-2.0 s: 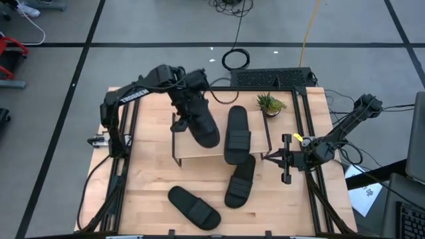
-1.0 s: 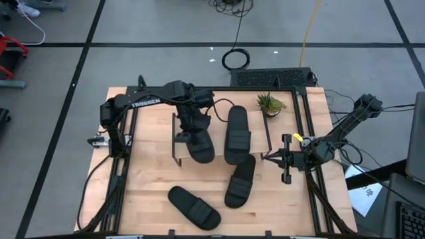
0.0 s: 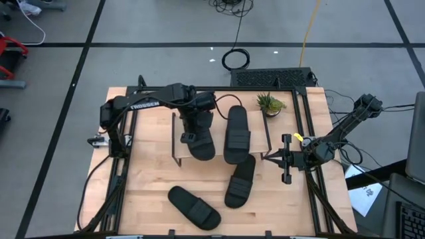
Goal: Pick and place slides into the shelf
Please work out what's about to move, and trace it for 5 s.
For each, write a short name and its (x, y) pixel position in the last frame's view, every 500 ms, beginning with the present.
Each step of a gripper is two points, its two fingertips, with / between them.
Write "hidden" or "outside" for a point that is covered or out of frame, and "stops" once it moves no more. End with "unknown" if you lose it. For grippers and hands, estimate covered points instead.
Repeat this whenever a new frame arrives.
robot's left gripper: (199, 126)/(196, 138) (200, 122)/(195, 137) (184, 104)/(185, 105) (183, 112)/(183, 112) (165, 103)/(165, 103) (165, 111)/(165, 111) (173, 120)/(173, 120) (175, 125)/(175, 125) (178, 129)/(178, 129) (176, 128)/(176, 128) (173, 128)/(174, 128)
robot's right gripper: (264, 158)/(264, 158) (264, 158)/(264, 158) (264, 158)/(264, 158) (264, 158)/(264, 158) (269, 131)/(269, 131) (271, 124)/(271, 124) (271, 121)/(271, 121) (270, 122)/(270, 122) (269, 123)/(269, 123) stops

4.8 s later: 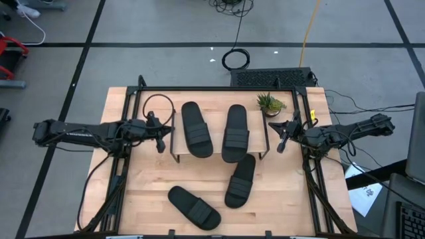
robot's left gripper: (175, 128)/(175, 128) (165, 122)/(165, 122) (180, 121)/(180, 121) (182, 122)/(182, 122) (186, 119)/(186, 119) (189, 119)/(189, 119) (178, 107)/(178, 107) (176, 122)/(176, 122) (175, 126)/(175, 126) (175, 129)/(175, 129) (175, 130)/(175, 130)
robot's right gripper: (269, 123)/(269, 123) (268, 125)/(268, 125) (268, 125)/(268, 125) (268, 125)/(268, 125) (268, 125)/(268, 125) (268, 125)/(268, 125) (267, 127)/(267, 127) (260, 128)/(260, 128) (255, 125)/(255, 125) (245, 121)/(245, 121) (243, 119)/(243, 119)

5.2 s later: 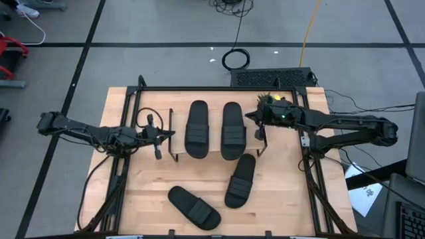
robot's left gripper: (175, 132)/(175, 132) (176, 141)/(176, 141) (176, 141)/(176, 141) (176, 141)/(176, 141) (176, 141)/(176, 141) (177, 141)/(177, 142) (179, 155)/(179, 156) stops
robot's right gripper: (245, 115)/(245, 115) (253, 127)/(253, 127) (262, 160)/(262, 160) (251, 187)/(251, 187) (235, 205)/(235, 205) (233, 207)/(233, 207) (236, 205)/(236, 195) (234, 201)/(234, 190) (235, 195)/(236, 185) (236, 191)/(237, 185) (235, 185)/(235, 185)

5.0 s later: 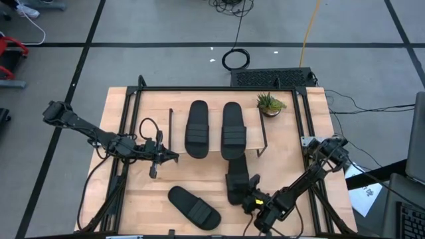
black slide sandal: (237, 177) (238, 165) (241, 157) (241, 159) (241, 159) (241, 159) (241, 159) (241, 158) (240, 156) stops
robot's right gripper: (235, 185)/(235, 185) (235, 170)/(235, 170) (238, 164)/(238, 164) (237, 175)/(237, 170) (238, 181)/(239, 175) (236, 180)/(237, 175) (234, 180)/(236, 170) (239, 173)/(242, 162) (241, 166)/(243, 159) (240, 161)/(240, 160) (240, 163)/(240, 161)

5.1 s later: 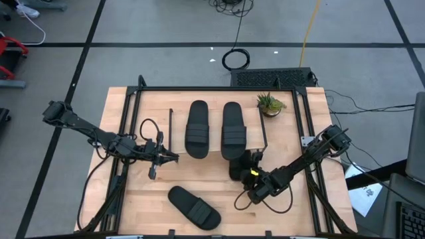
robot's left gripper: (179, 157)/(179, 158) (179, 157)/(178, 158) (179, 157)/(178, 158) (179, 157)/(179, 158) (179, 157)/(178, 158) (179, 157)/(179, 158) (179, 157)/(179, 158) (174, 170)/(174, 171) (168, 188)/(167, 190) (172, 188)/(172, 190) (172, 205)/(172, 205)
robot's right gripper: (239, 165)/(240, 162) (239, 172)/(241, 163) (236, 179)/(236, 177) (236, 185)/(236, 185) (236, 183)/(236, 183) (238, 178)/(238, 178) (237, 181)/(237, 181) (242, 175)/(242, 175) (254, 161)/(254, 161) (251, 169)/(251, 169) (252, 196)/(252, 196)

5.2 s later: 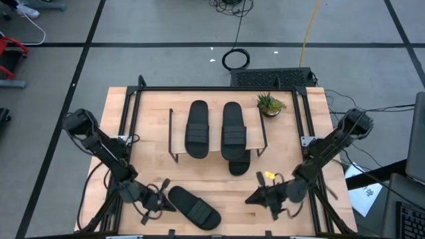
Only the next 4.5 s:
black slide sandal: (195, 208) (195, 208) (195, 208) (195, 208) (195, 208) (196, 207) (196, 198) (197, 189) (200, 186) (203, 187)
robot's left gripper: (175, 212)/(175, 212) (183, 206)/(183, 206) (186, 213)/(184, 219) (194, 203)/(193, 219) (196, 206)/(195, 219) (199, 208)/(198, 216) (196, 210)/(195, 210) (200, 200)/(200, 200) (198, 209)/(198, 209) (206, 201)/(206, 201)
robot's right gripper: (246, 202)/(246, 202) (241, 193)/(241, 193) (242, 189)/(242, 189) (241, 187)/(241, 187) (241, 187)/(241, 187) (241, 187)/(241, 187) (239, 189)/(239, 189) (238, 195)/(238, 195) (239, 197)/(239, 197) (240, 199)/(240, 199)

